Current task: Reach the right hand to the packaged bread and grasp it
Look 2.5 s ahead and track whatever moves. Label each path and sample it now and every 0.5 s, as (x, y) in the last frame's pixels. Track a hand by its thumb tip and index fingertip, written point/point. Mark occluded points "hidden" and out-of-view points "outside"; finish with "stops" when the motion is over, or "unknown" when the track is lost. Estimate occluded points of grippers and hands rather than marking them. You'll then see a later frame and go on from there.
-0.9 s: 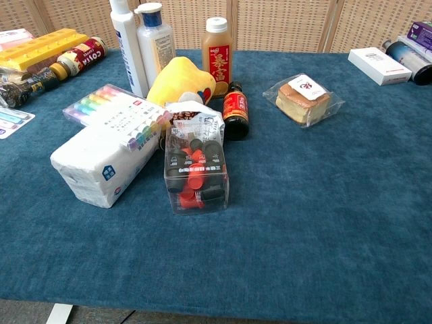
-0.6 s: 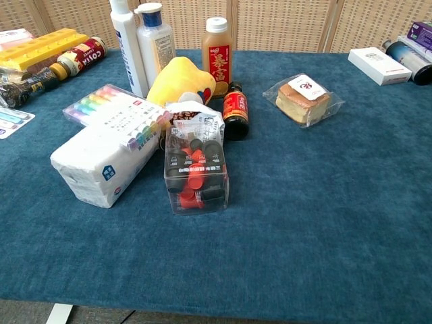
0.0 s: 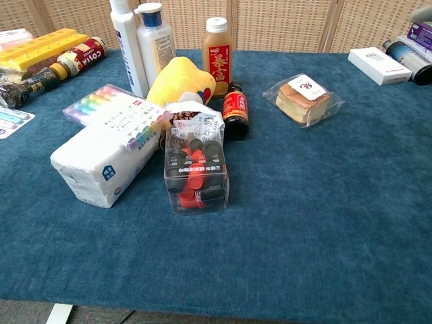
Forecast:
bread in clear packaging: (304, 100) (304, 100) (304, 100) (302, 99) (305, 103) (304, 76)
five-fingered robot hand: (431, 91)/(410, 18) (332, 132)/(302, 63) (302, 122)/(276, 64) (306, 119)/(288, 66) (311, 119)/(298, 79) (311, 94)/(296, 49)

